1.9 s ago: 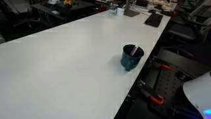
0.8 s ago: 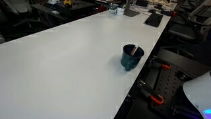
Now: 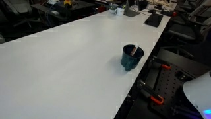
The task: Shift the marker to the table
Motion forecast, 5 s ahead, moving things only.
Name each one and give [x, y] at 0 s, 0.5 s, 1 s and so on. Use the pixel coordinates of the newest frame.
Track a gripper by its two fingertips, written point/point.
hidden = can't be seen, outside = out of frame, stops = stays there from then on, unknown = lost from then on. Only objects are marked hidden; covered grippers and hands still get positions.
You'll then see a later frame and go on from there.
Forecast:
gripper: [131, 6]/[141, 9] outside/[142, 4] [116, 10]/[128, 18] [105, 25]/[117, 35] [115, 33]/[127, 41] [122, 38]/[135, 45] [126, 44]/[138, 50] [127, 45]/[137, 50] [126, 43]/[139, 49] [127, 40]/[140, 46] [128, 42]/[139, 47]

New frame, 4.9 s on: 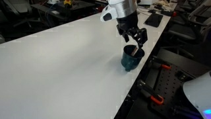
gripper: [127, 42]/[140, 47] [128, 44]/[139, 48] [128, 44]/[137, 49] [127, 45]/[136, 49] [127, 45]/[136, 50] [129, 44]/[137, 49] [131, 45]/[139, 50] [133, 49]/[141, 53] [136, 52]/[141, 55] [138, 53]/[140, 55] [135, 47]/[138, 49]

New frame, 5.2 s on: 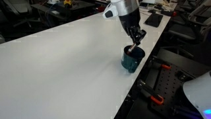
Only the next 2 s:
white marker with orange cap: [132, 48] [130, 34] [128, 30] [120, 42] [118, 46]
dark teal mug: [133, 59] [129, 57] stops
gripper: [135, 43]/[137, 44] [135, 29]/[137, 31] [131, 28]/[132, 30] [123, 41]/[123, 43] [122, 42]/[122, 47]

